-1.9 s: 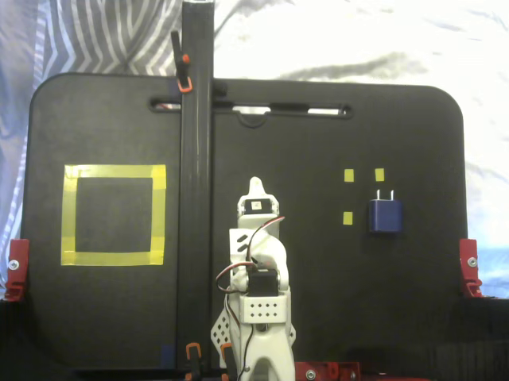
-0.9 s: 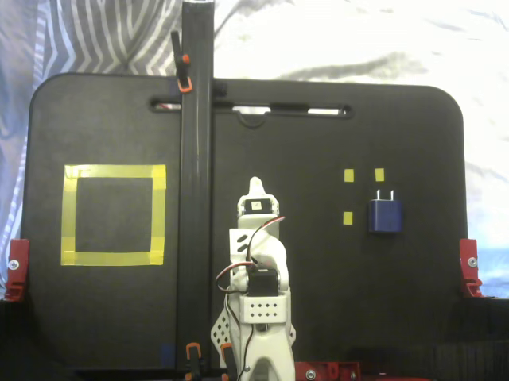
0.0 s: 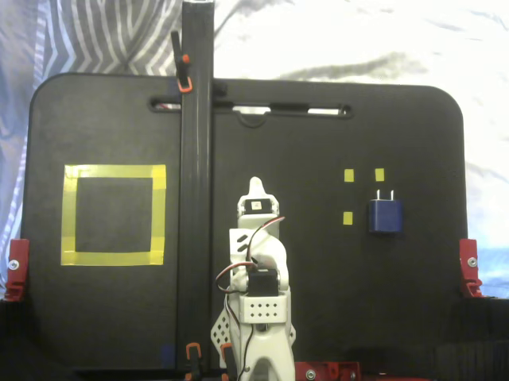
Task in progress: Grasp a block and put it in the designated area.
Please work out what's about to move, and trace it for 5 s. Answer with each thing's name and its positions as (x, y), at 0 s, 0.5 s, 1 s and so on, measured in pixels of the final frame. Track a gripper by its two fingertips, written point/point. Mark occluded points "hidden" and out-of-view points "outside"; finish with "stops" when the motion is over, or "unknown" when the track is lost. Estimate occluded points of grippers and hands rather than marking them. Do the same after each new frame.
white robot gripper: (255, 179)/(255, 183) (255, 179)/(255, 183) (255, 179)/(255, 183) (262, 170)/(263, 175) (270, 159)/(272, 163) (282, 170)/(286, 171) (318, 198)/(324, 200) (363, 208)/(369, 209) (393, 216)/(398, 217) (403, 217)/(409, 217) (372, 214)/(407, 215)

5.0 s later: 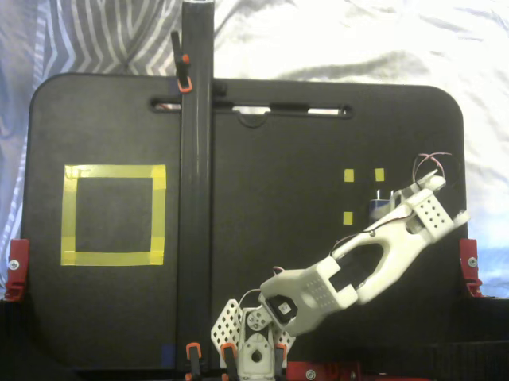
blue charger block: (385, 214) (385, 214) (385, 214) (385, 214) (386, 214) (385, 211) (374, 197) (353, 177) (309, 162) (273, 156) hidden
white robot gripper: (372, 214)/(407, 215) (354, 212)/(406, 214) (350, 215)/(403, 216) (349, 218)/(402, 217) (359, 219)/(402, 217) (363, 216)/(401, 213) (350, 202)/(390, 199) (328, 181)/(370, 177) (283, 164)/(326, 163) (230, 165)/(273, 165) (188, 186)/(228, 185)

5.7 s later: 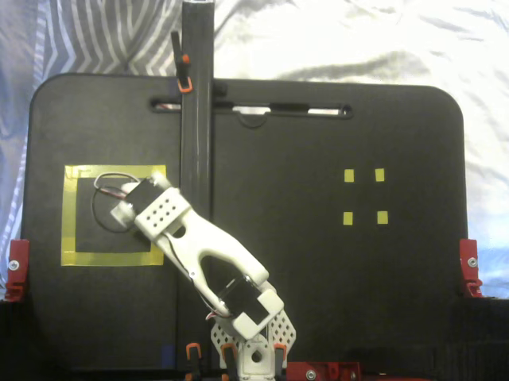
white robot gripper: (128, 216)/(165, 214) (114, 222)/(150, 220) (111, 221)/(145, 219) (109, 220)/(143, 218) (98, 221)/(142, 217) (84, 217)/(141, 210) (83, 208)/(142, 203) (105, 201)/(155, 195) (158, 168)/(188, 164) (222, 119)/(230, 121) (252, 120)/(254, 125)

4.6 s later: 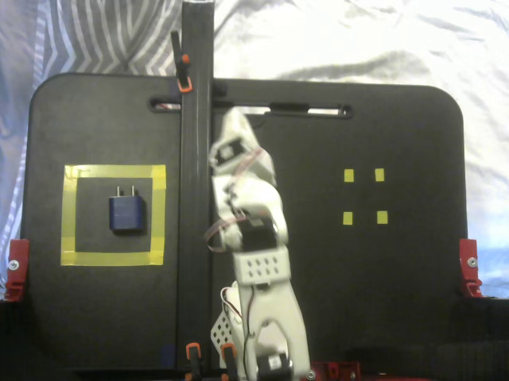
white robot gripper: (235, 109)/(239, 112) (253, 125)/(254, 130) (254, 151)/(254, 155) (248, 169)/(248, 173) (251, 177)/(251, 182) stops

